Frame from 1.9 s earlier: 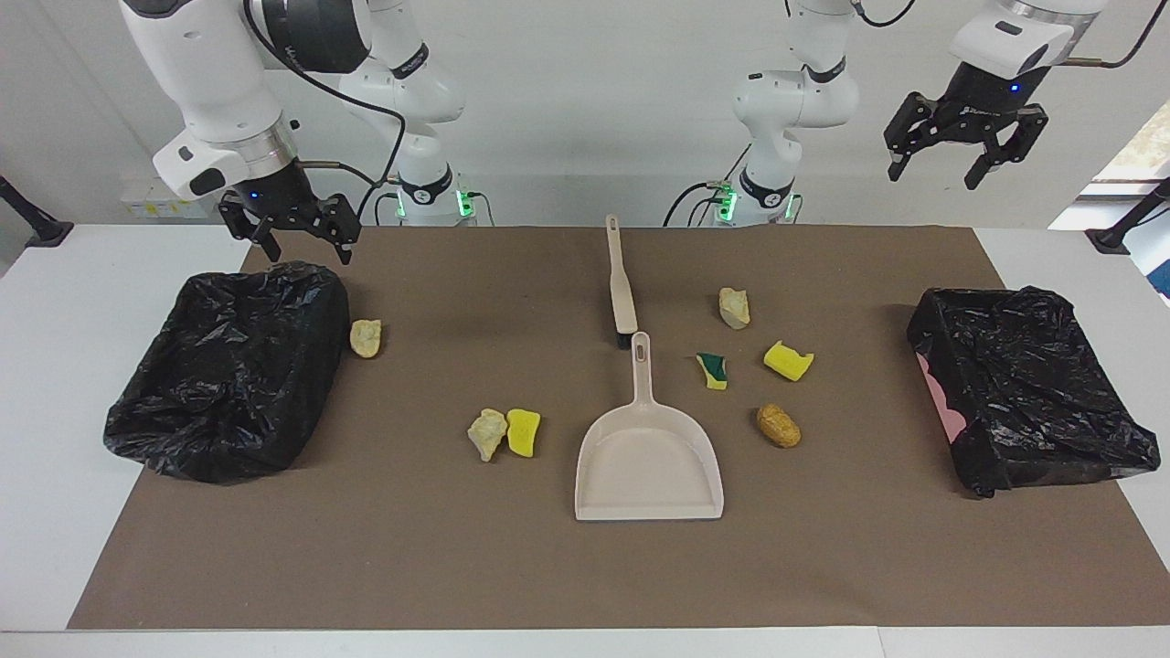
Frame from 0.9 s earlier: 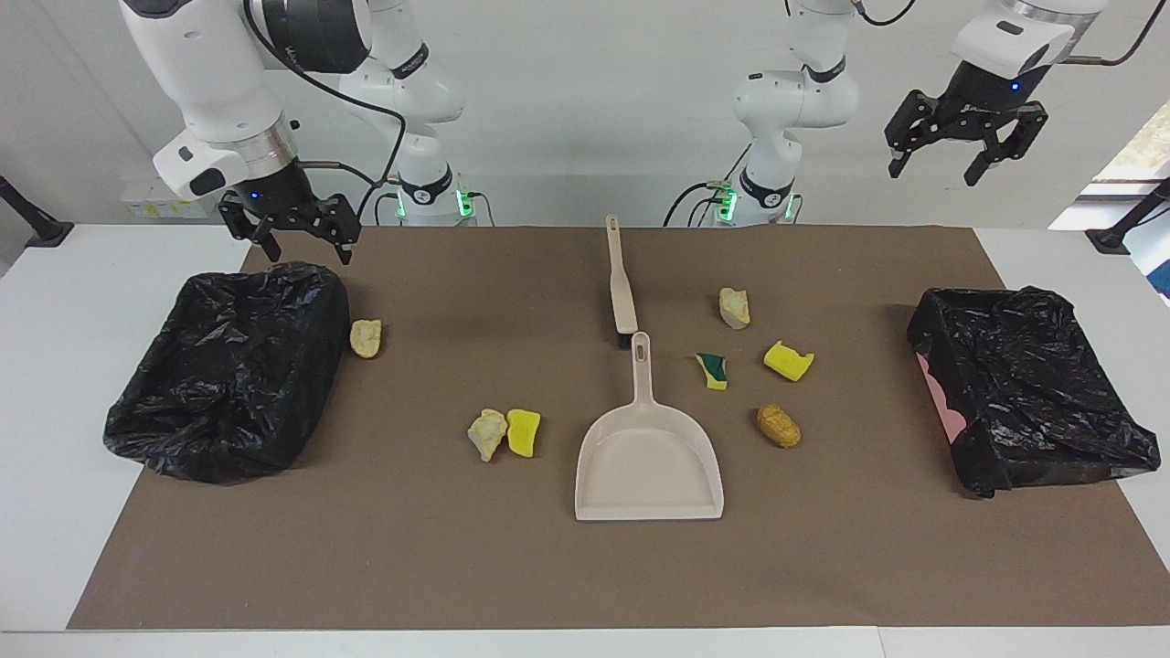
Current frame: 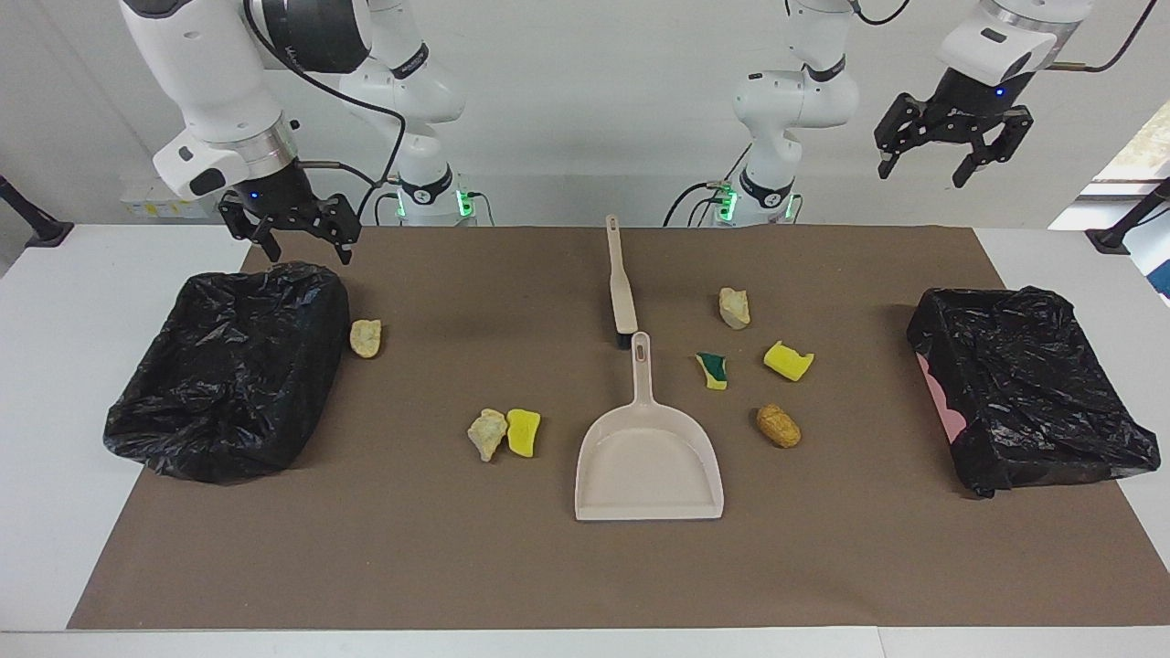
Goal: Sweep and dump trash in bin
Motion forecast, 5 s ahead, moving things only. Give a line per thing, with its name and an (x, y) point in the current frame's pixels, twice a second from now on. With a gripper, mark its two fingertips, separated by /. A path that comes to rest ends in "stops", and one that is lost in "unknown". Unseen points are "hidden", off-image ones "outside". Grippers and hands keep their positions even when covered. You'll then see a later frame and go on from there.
beige dustpan: (647, 451) (647, 451) (647, 451) (647, 451) (647, 451) (647, 451) (647, 452) (645, 453) (635, 458) (608, 470) (605, 444)
beige hand brush with black bristles: (622, 287) (622, 287) (622, 287) (622, 287) (622, 287) (622, 287) (622, 287) (622, 287) (629, 286) (656, 286) (726, 294)
robot's left gripper: (888, 172)/(958, 178) (845, 177)/(911, 187) (750, 199)/(809, 210) (668, 220)/(720, 229) (621, 232)/(668, 239) (598, 250)/(637, 254) (608, 248)/(634, 251) (608, 247)/(631, 249) (614, 246)/(626, 247) (646, 241)/(658, 241) (723, 245)/(735, 242)
robot's right gripper: (280, 258)/(345, 260) (282, 258)/(348, 260) (316, 266)/(378, 264) (421, 316)/(480, 312) (515, 333)/(570, 332) (587, 351)/(641, 352) (612, 377)/(661, 376) (630, 378)/(647, 377) (617, 386)/(635, 385) (579, 386)/(597, 384) (539, 366)/(556, 357)

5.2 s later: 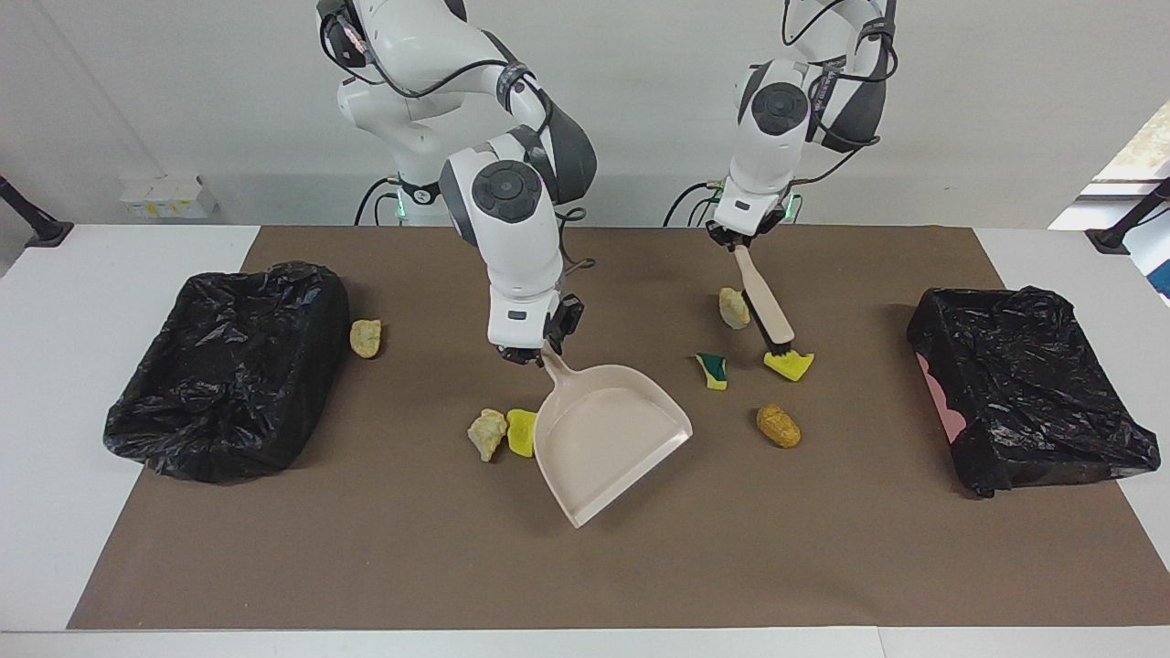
beige dustpan: (603, 431) (618, 371) (620, 362) stops
beige hand brush with black bristles: (760, 298) (820, 306) (804, 317) (774, 334) (714, 329) (685, 321) (715, 339) (800, 383) (847, 422) (801, 401) (726, 367)
green and yellow sponge piece: (711, 371) (711, 371) (709, 371) (704, 371) (669, 371) (643, 381) stops
yellow sponge piece: (788, 360) (788, 360) (770, 361) (741, 363) (685, 354) (640, 337) stops
golden brown nugget: (779, 426) (779, 426) (779, 426) (779, 426) (779, 426) (779, 426) (779, 426) (779, 426) (779, 426) (763, 413) (705, 369)
robot's left gripper: (754, 254)/(766, 249) (780, 271)/(791, 265) (768, 290)/(780, 286) (751, 287)/(764, 287) (696, 277)/(709, 279) (678, 273)/(690, 276) (755, 304)/(769, 306) (844, 348)/(860, 352) (872, 373)/(887, 379) (828, 352)/(840, 359) (745, 318)/(757, 324)

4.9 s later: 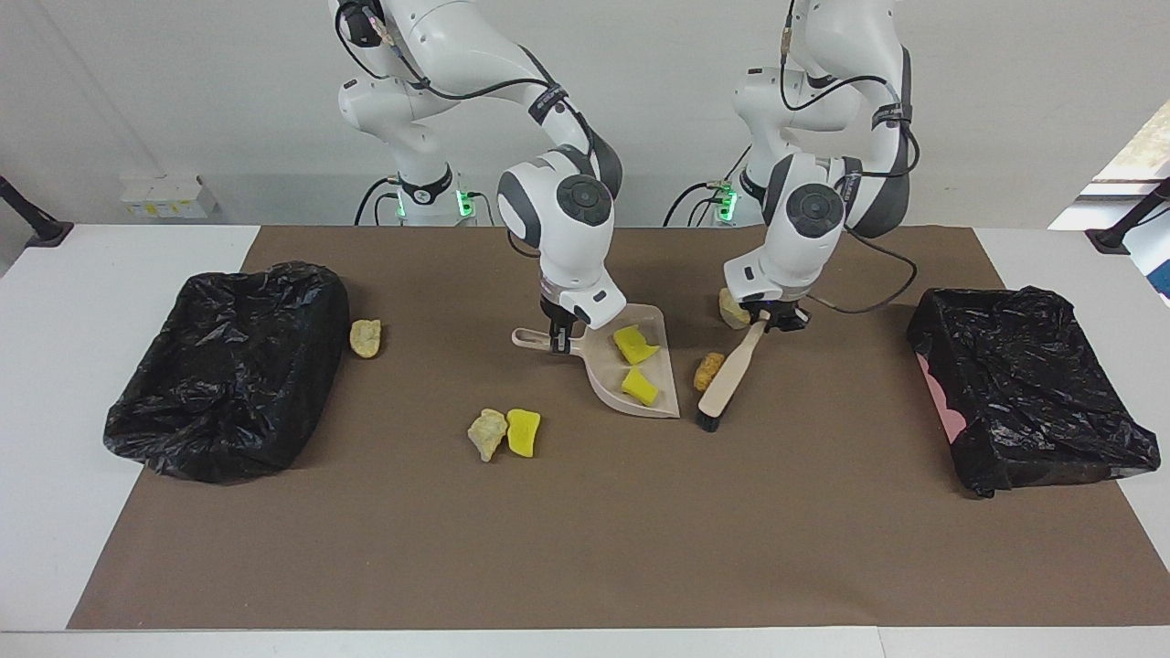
beige hand brush with black bristles: (731, 369) (689, 350) (671, 335) (681, 319) (709, 294) (758, 275) (768, 282) (753, 293) (707, 305) (656, 314) (651, 307)
yellow sponge piece: (634, 344) (632, 344) (617, 344) (606, 344) (607, 345) (608, 344) (609, 344) (609, 344) (606, 347) (602, 355) (592, 366)
golden brown nugget: (709, 371) (675, 356) (650, 351) (639, 348) (643, 351) (647, 348) (647, 347) (647, 347) (640, 351) (635, 365) (633, 382)
bread chunk with brown crust: (733, 307) (733, 307) (733, 307) (733, 307) (733, 307) (745, 304) (748, 303) (733, 309) (691, 324) (638, 338) (615, 344)
robot's left gripper: (755, 321)/(767, 327) (698, 301)/(711, 305) (675, 281)/(688, 283) (672, 254)/(685, 252) (693, 231)/(704, 225) (720, 231)/(730, 224) (730, 241)/(739, 234) (701, 266)/(710, 260) (656, 281)/(665, 276) (617, 269)/(628, 267) (626, 255)/(638, 253)

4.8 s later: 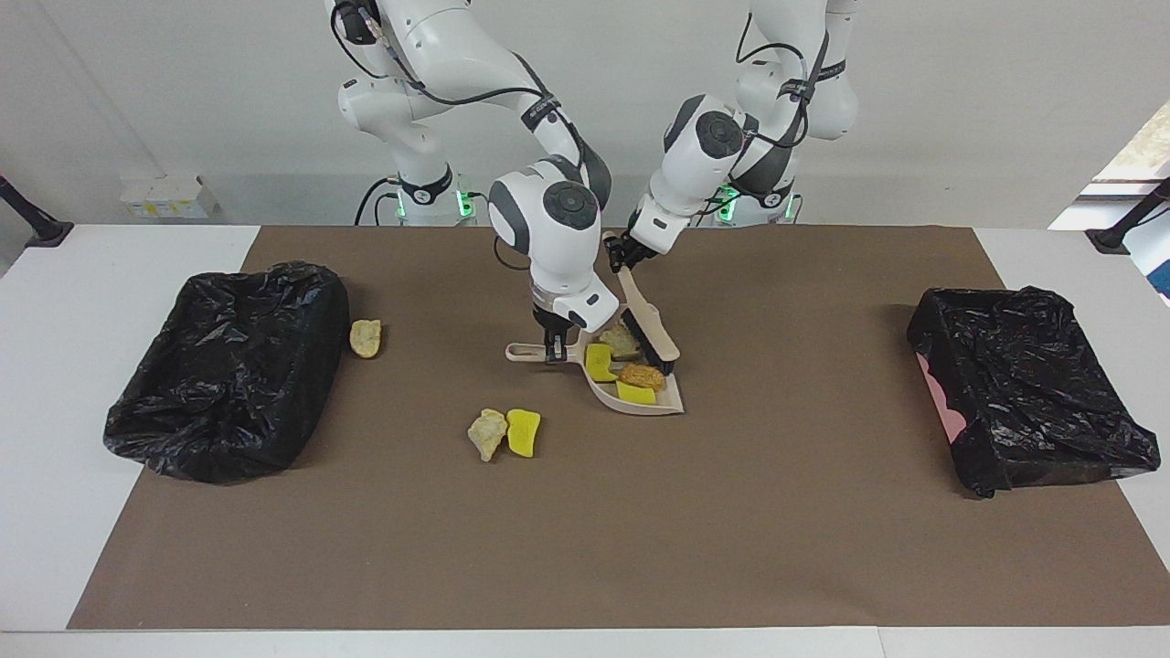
beige dustpan: (622, 358) (600, 370) (541, 394) (463, 393) (420, 381) (273, 366) (202, 331) (168, 308) (147, 295) (114, 265) (105, 253)
beige hand brush with black bristles: (643, 316) (660, 296) (634, 268) (614, 254) stops
green and yellow sponge piece: (636, 391) (614, 405) (549, 434) (462, 437) (420, 425) (256, 410) (184, 374) (159, 351) (157, 345) (178, 345) (189, 348)
yellow sponge piece: (600, 362) (583, 372) (523, 390) (441, 387) (401, 377) (253, 358) (182, 323) (152, 301) (158, 298) (198, 312) (210, 318)
golden brown nugget: (642, 377) (622, 388) (563, 416) (480, 418) (440, 405) (282, 392) (210, 357) (187, 339) (209, 336) (234, 336) (236, 336)
bread chunk with brown crust: (620, 340) (608, 350) (558, 370) (482, 367) (443, 355) (300, 341) (232, 310) (206, 294) (226, 295) (255, 300) (258, 302)
robot's left gripper: (615, 267)/(627, 265) (632, 239)/(643, 237) (612, 223)/(624, 222) (594, 214)/(606, 213) (592, 218)/(603, 217) (591, 220)/(606, 218) (603, 235)/(648, 235) (685, 234)/(740, 238) (802, 194)/(868, 201) (869, 202)/(938, 211) (890, 193)/(961, 202)
robot's right gripper: (551, 363)/(550, 349) (517, 377)/(518, 362) (462, 384)/(466, 369) (372, 380)/(378, 363) (282, 367)/(290, 350) (165, 341)/(177, 325) (70, 287)/(82, 271) (41, 273)/(51, 257) (29, 252)/(40, 235) outside (36, 212)/(49, 196)

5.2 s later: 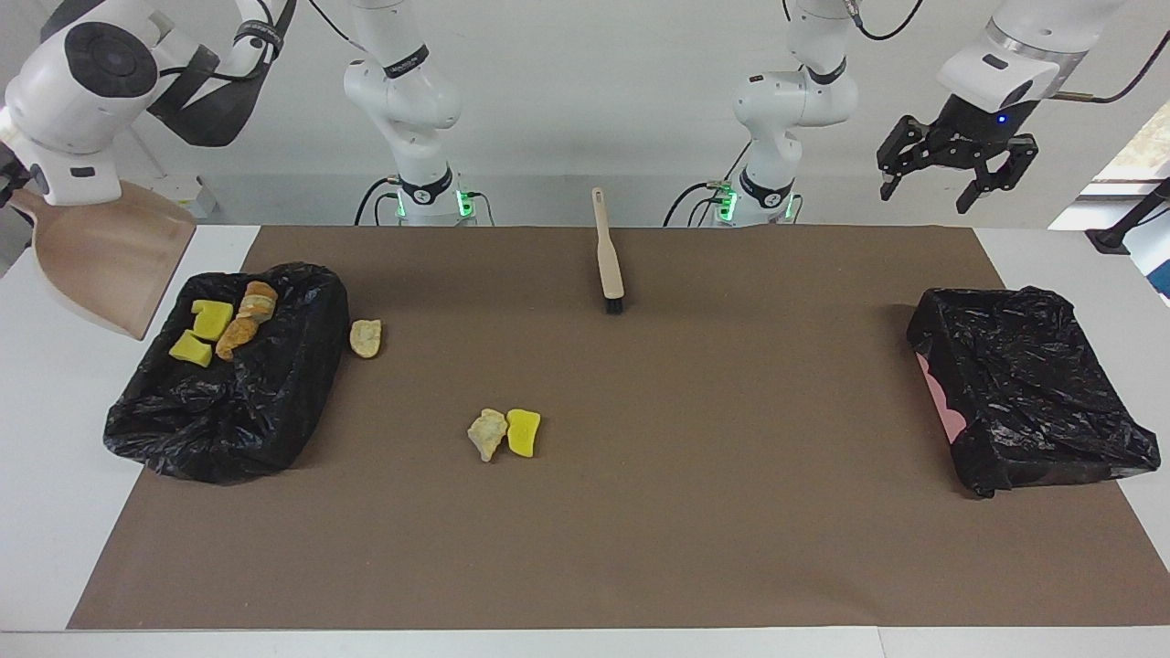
beige dustpan: (106, 252) (265, 303) (353, 330) (468, 399) (563, 417) (616, 437) stops
robot's left gripper: (889, 197)/(959, 206) (900, 212)/(969, 216) (897, 211)/(966, 215) (899, 210)/(968, 213) (898, 211)/(966, 214) (897, 211)/(965, 214) (896, 210)/(964, 214) (890, 211)/(959, 215) (833, 245)/(902, 255) (712, 304)/(771, 320) (617, 336)/(669, 348)
robot's right gripper: (86, 231)/(99, 216) (234, 283)/(246, 269) (358, 329)/(370, 316) (457, 351)/(472, 342) (533, 340)/(551, 337) (598, 360)/(615, 359) (605, 363)/(638, 365) (587, 328)/(639, 330) (579, 256)/(627, 254) (584, 227)/(623, 223) (588, 222)/(617, 218)

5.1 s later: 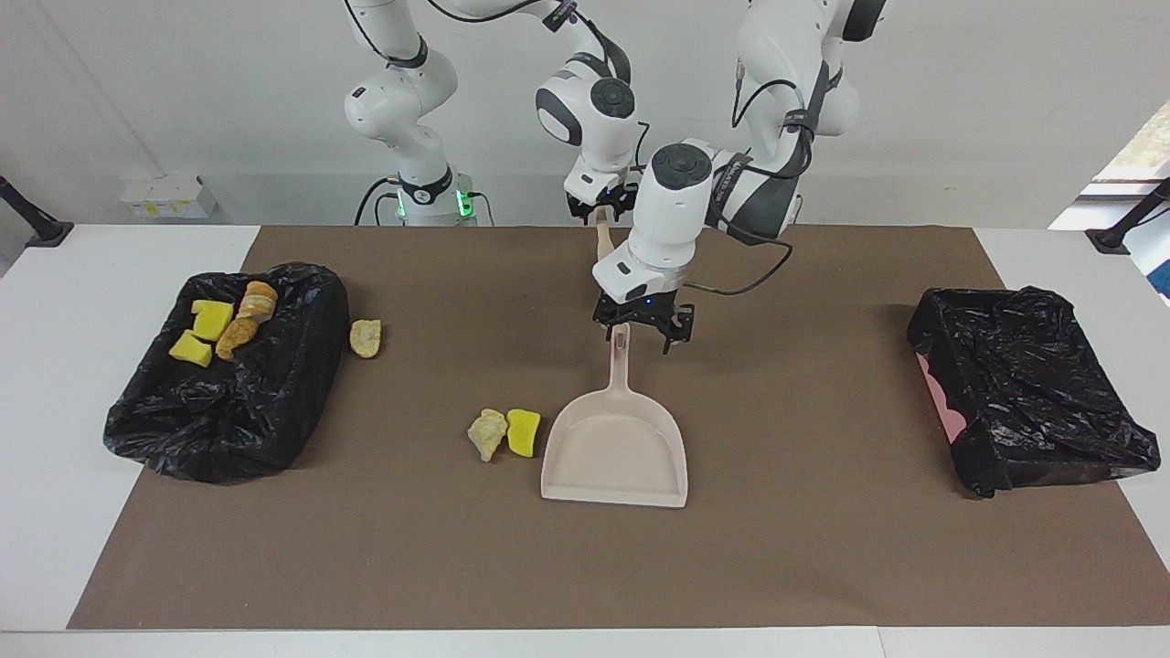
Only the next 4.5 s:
beige dustpan: (614, 439) (614, 439) (614, 439) (612, 443) (624, 432) (639, 416) (647, 411) (654, 411) (649, 407) (631, 389)
beige hand brush with black bristles: (607, 256) (607, 256) (602, 260) (563, 275) (487, 288) (395, 291) (376, 282) (378, 287) (400, 305) (476, 338)
rounded pale bread piece: (366, 338) (366, 338) (366, 338) (366, 338) (366, 338) (366, 338) (364, 338) (363, 341) (388, 357) (493, 395)
robot's left gripper: (611, 340)/(662, 351) (608, 349)/(659, 360) (603, 361)/(645, 368) (618, 369)/(635, 372) (650, 361)/(667, 366) (692, 351)/(705, 362) (715, 357)/(724, 371) (721, 365)/(729, 379) (710, 360)/(717, 374) (699, 350)/(705, 364)
robot's right gripper: (586, 222)/(614, 219) (595, 223)/(606, 221) (596, 225)/(607, 224) (556, 232)/(568, 233) (470, 252)/(482, 256) (420, 245)/(431, 251) (396, 232)/(407, 238) (401, 247)/(412, 252) (450, 276)/(462, 279) (481, 290)/(494, 291)

